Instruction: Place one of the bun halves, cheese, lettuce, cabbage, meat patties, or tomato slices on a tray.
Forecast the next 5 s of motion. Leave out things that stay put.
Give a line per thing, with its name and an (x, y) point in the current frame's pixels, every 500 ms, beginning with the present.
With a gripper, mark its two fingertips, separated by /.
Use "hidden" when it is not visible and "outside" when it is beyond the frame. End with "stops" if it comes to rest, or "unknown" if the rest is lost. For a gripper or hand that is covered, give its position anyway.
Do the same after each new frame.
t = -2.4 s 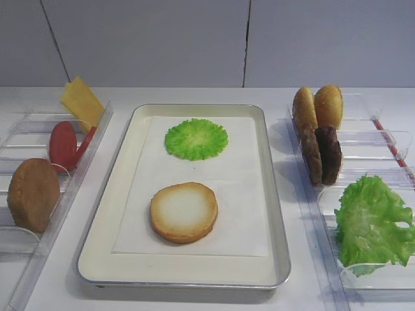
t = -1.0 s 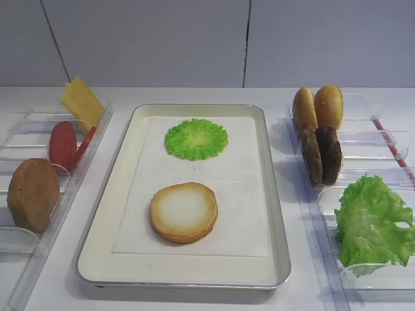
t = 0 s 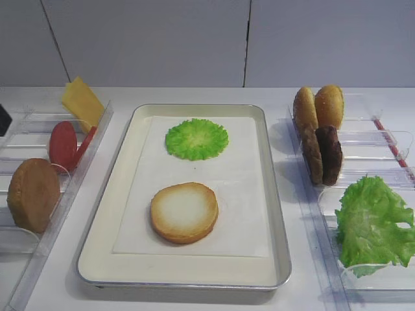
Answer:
red tomato slice: (84, 146) (84, 146) (84, 146) (78, 147) (84, 146) (127, 158) (170, 170) (197, 183) (203, 188) (190, 186) (193, 202)
robot's left gripper: outside (55, 121)/(81, 126) (79, 132)/(101, 138) (85, 140)/(91, 142) (82, 126)/(85, 127) (99, 80)/(102, 80) (135, 158)/(138, 157) (192, 161)/(194, 160) (197, 185)/(199, 183) (182, 183)/(183, 181) (184, 199)/(186, 198)

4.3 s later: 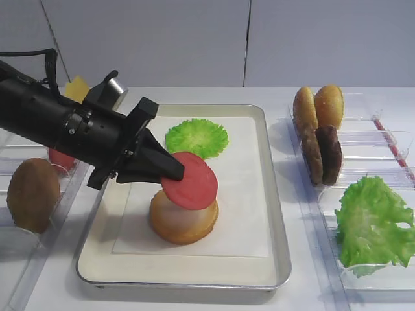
red tomato slice: (189, 181) (192, 196) (193, 203) (192, 202) (189, 201) (186, 199) (185, 200) (179, 200) (176, 200) (179, 201) (179, 202)
robot's left gripper: (181, 176)/(183, 175) (184, 199)/(186, 197) (184, 200)/(186, 198) (182, 199)/(184, 197) (179, 197)/(181, 196) (176, 198)/(178, 196) (174, 198)/(176, 197) (166, 195)/(168, 193) (165, 195)/(167, 193) (170, 198)/(171, 196) (166, 202)/(173, 194)

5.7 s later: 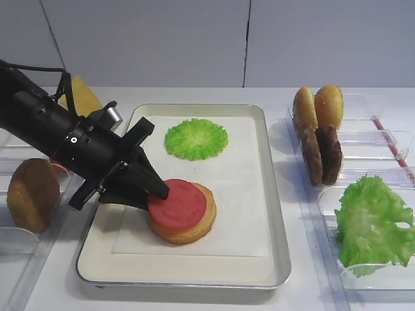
robot's left gripper: (158, 204)/(167, 195) (158, 214)/(168, 205) (158, 204)/(168, 196) (146, 208)/(157, 201) (139, 188)/(151, 181) (90, 166)/(105, 166) outside outside outside outside outside

